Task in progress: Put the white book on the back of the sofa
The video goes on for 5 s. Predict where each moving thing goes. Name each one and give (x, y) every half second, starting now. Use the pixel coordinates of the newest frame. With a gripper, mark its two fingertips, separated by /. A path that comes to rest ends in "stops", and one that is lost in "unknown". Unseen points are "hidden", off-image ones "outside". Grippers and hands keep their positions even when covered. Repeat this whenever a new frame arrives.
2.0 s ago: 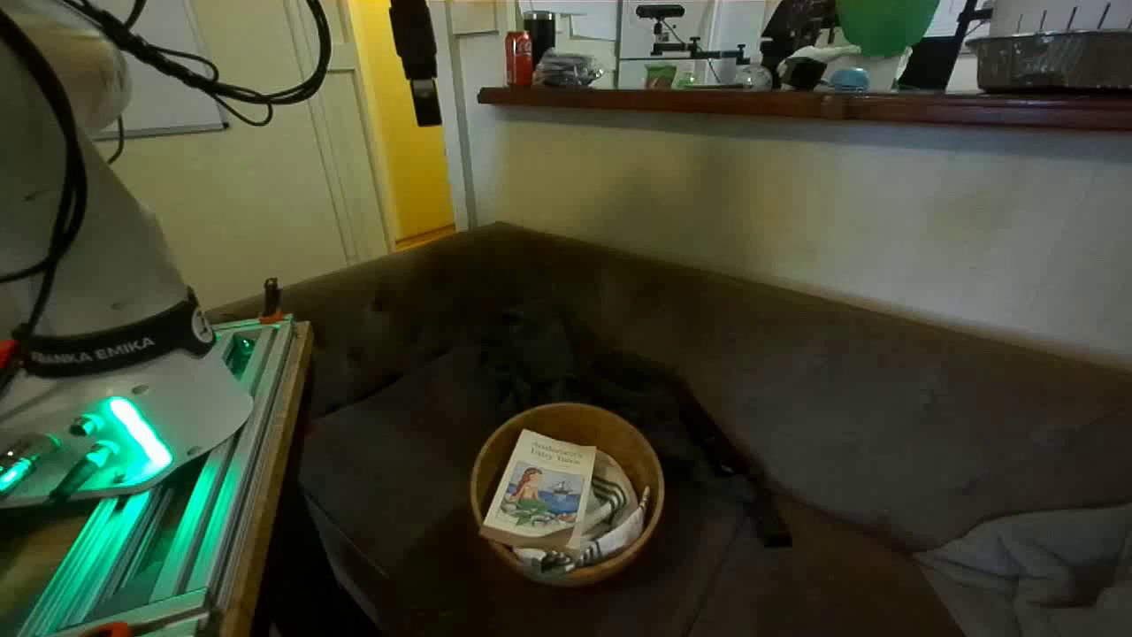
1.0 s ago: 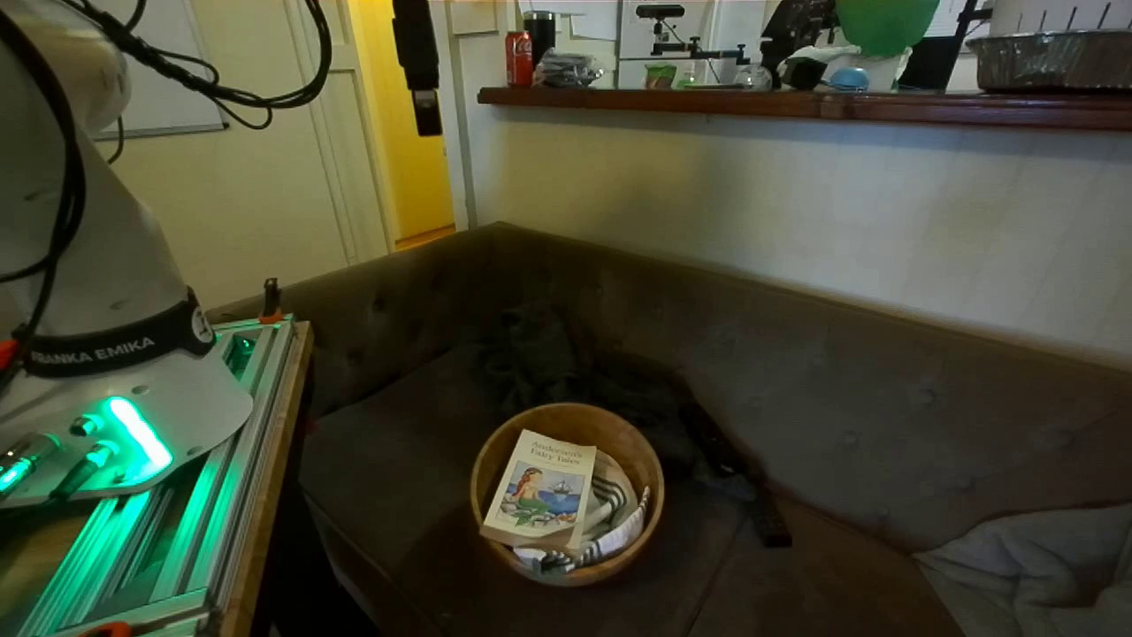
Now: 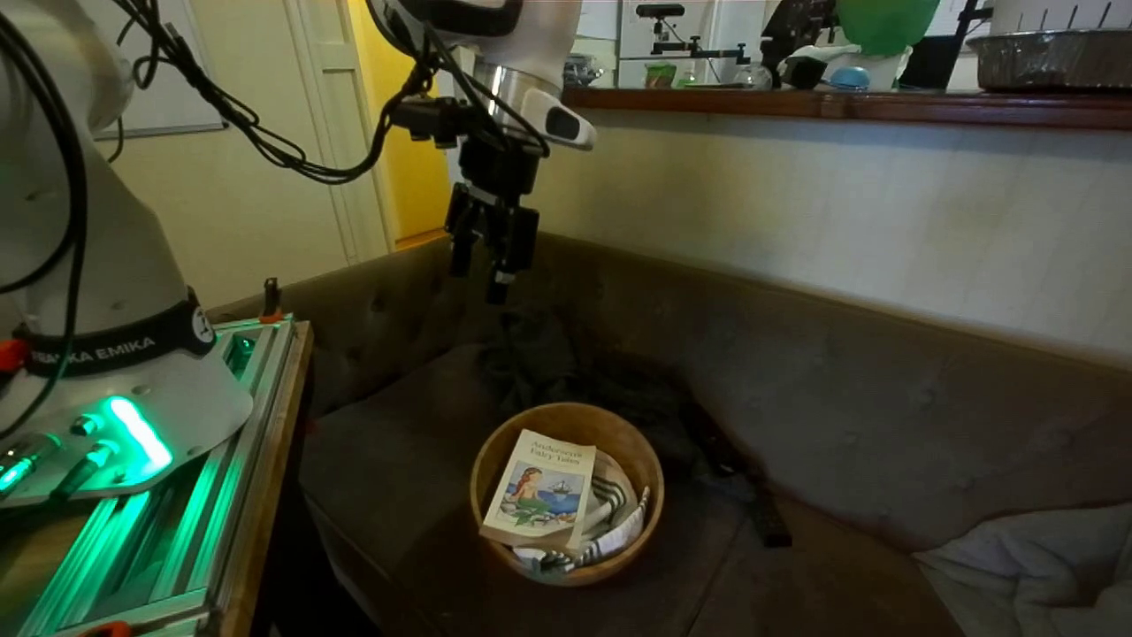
white paperback book: (540, 488) (540, 488) (540, 488) (540, 488) (540, 488) (540, 488) (540, 489) (541, 490) (539, 492) (558, 496) (566, 497)
gripper: (496, 302)/(461, 278) (507, 309)/(470, 288) (545, 378)/(489, 370) (552, 423)/(492, 417) (553, 420)/(493, 416) (549, 432)/(494, 432) (542, 466)/(490, 461) (555, 480)/(503, 476) (553, 484)/(502, 482) (573, 472)/(523, 476) (578, 473)/(532, 477)

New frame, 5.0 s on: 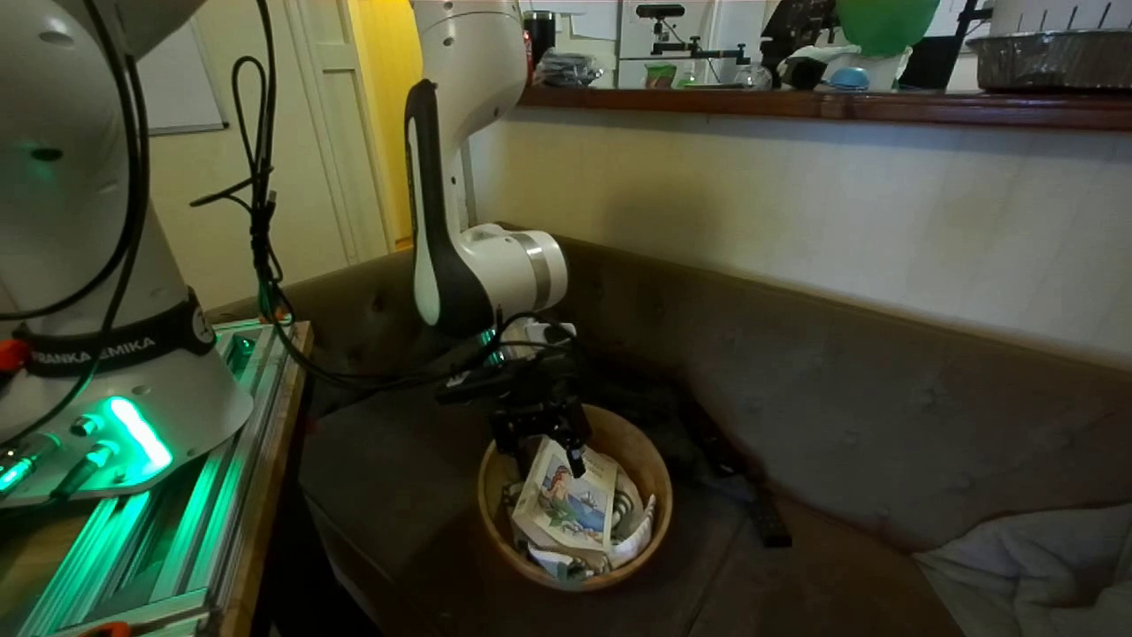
white paperback book: (566, 497) (570, 490) (575, 483) (569, 437) (563, 390) (587, 340) (631, 288) (651, 235) (670, 185) (679, 149) (675, 155)
gripper: (578, 473)/(532, 477) (569, 495)/(535, 495) (551, 494)/(539, 494) (540, 440)/(527, 443) (552, 373)/(540, 381) (554, 370)/(542, 378) (624, 269)/(616, 283) (665, 158)/(662, 175) (663, 163)/(660, 180) (681, 116)/(680, 132) (680, 148)/(677, 161)

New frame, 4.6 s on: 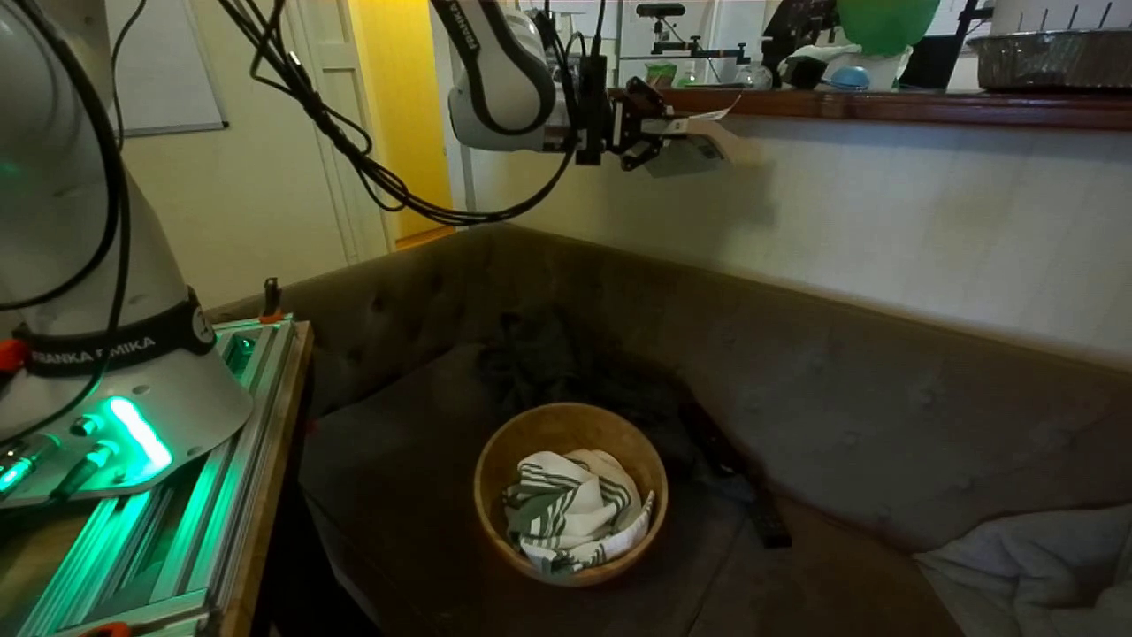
white paperback book: (681, 142) (674, 158) (667, 175) (660, 181) (670, 212) (680, 220) (687, 230) (678, 252) stops
gripper: (682, 121)/(681, 136) (675, 149)/(672, 162) (661, 164)/(656, 175) (662, 169)/(658, 181) (674, 200)/(671, 211) (679, 204)/(676, 215) (686, 225)/(682, 235) (677, 260)/(671, 269) (676, 261)/(670, 270) (676, 259)/(672, 269) (675, 258)/(668, 278)

